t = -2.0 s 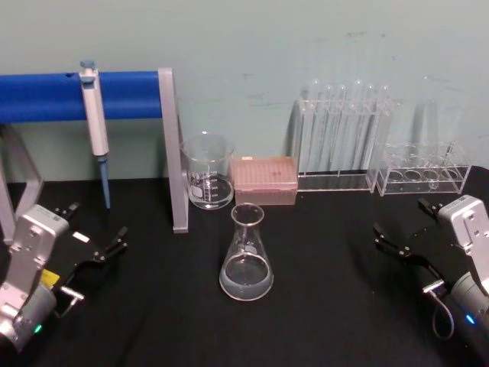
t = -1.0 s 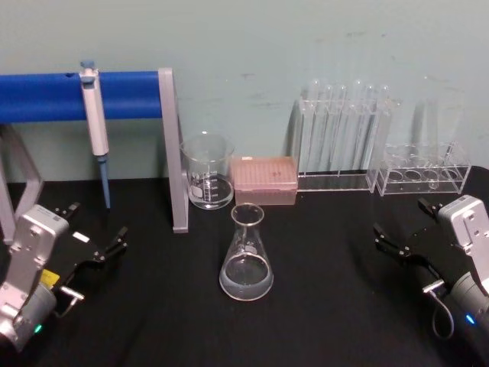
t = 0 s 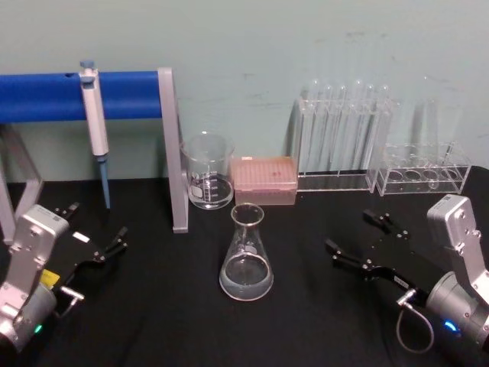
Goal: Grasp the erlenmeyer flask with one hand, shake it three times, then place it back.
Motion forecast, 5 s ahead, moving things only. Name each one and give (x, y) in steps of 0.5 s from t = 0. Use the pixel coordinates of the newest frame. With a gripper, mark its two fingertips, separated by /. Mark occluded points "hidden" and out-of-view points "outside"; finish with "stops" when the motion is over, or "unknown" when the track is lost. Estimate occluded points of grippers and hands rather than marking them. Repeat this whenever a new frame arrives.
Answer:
robot's right gripper: (328, 243)/(364, 214) (296, 249)/(328, 217) (271, 253)/(301, 218) (255, 248)/(282, 213) (240, 244)/(267, 209) (231, 243)/(257, 208) (226, 242)/(252, 207) (225, 241)/(251, 207) (228, 237)/(248, 209) (232, 231)/(244, 215) (232, 231)/(244, 215)

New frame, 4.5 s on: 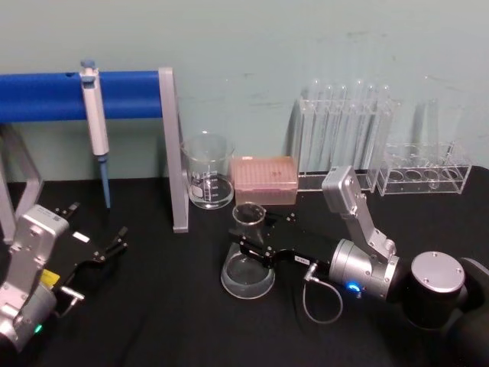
glass erlenmeyer flask: (248, 255) (247, 251) (246, 248) (245, 237) (248, 228) (245, 229) (236, 238) (246, 228) (278, 211) (316, 198) (298, 206)
robot's right gripper: (232, 231)/(244, 215) (232, 231)/(244, 215) (232, 226)/(244, 211) (233, 209)/(245, 193) (237, 198)/(250, 183) (233, 202)/(246, 186) (219, 216)/(231, 198) (231, 201)/(245, 185) (277, 174)/(294, 164) (317, 164)/(336, 157) (292, 170)/(310, 160)

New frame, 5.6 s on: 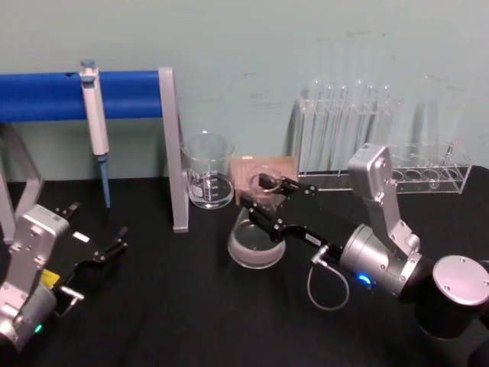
glass erlenmeyer flask: (258, 222) (244, 234) (257, 224) (305, 200) (350, 192) (330, 198) (286, 211) (261, 221) (253, 225) (248, 227) (243, 231)
robot's right gripper: (244, 195)/(260, 180) (225, 211)/(239, 193) (240, 198)/(255, 182) (299, 167)/(318, 157) (349, 158)/(371, 152) (321, 166)/(341, 158) (269, 183)/(287, 170) (242, 197)/(258, 181) (236, 200)/(252, 184) (235, 199)/(250, 183) (226, 205)/(240, 190)

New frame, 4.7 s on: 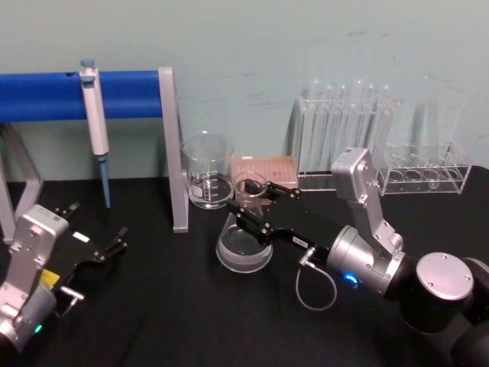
glass erlenmeyer flask: (246, 227) (242, 233) (237, 239) (234, 244) (234, 247) stops
robot's right gripper: (231, 200)/(246, 185) (222, 208)/(236, 193) (219, 215)/(232, 200) (217, 220)/(230, 205) (217, 225)/(230, 210) (217, 227)/(230, 212) (218, 226)/(232, 212) (219, 227)/(232, 212) (219, 227)/(232, 212) (213, 236)/(239, 207) (211, 237)/(240, 205)

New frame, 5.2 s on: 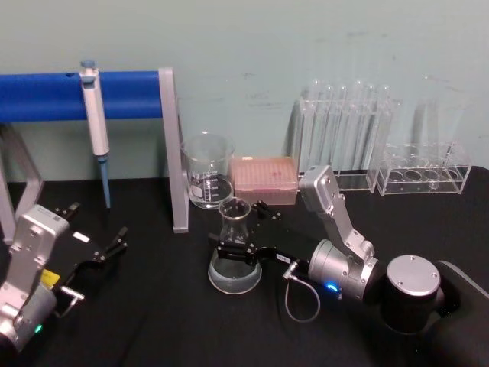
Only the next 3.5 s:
robot's right gripper: (211, 237)/(240, 205) (213, 237)/(242, 205) (232, 238)/(262, 207) (273, 225)/(306, 199) (305, 200)/(344, 181) (316, 207)/(355, 192) stops

